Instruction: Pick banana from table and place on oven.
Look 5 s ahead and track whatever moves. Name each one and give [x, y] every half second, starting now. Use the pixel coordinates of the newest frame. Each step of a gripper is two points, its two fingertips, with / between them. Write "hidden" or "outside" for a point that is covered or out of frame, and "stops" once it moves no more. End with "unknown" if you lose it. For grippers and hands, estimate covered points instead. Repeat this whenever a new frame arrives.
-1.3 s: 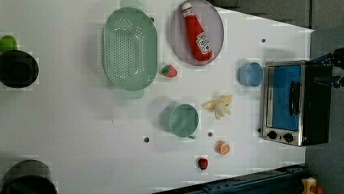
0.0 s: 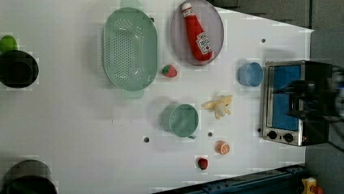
peeled toy banana: [219, 106] [219, 106] [219, 106] [219, 107] [238, 105] [279, 98] [320, 92] [324, 96] [324, 101] [324, 106] [324, 105]
black robot gripper: [273, 92]/[286, 114] [241, 96]/[255, 114] [218, 98]/[232, 113] [210, 103]/[221, 114] [228, 105]/[234, 113] [271, 98]/[274, 108] [314, 91]/[314, 104] [320, 94]/[323, 107] [323, 98]/[329, 110] [325, 102]/[335, 113] [326, 95]/[338, 110]

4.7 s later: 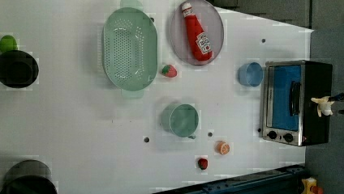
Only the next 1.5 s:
black robot gripper: [328, 100]/[339, 112] [325, 92]/[337, 108] [321, 84]/[335, 105] [319, 78]/[333, 102]

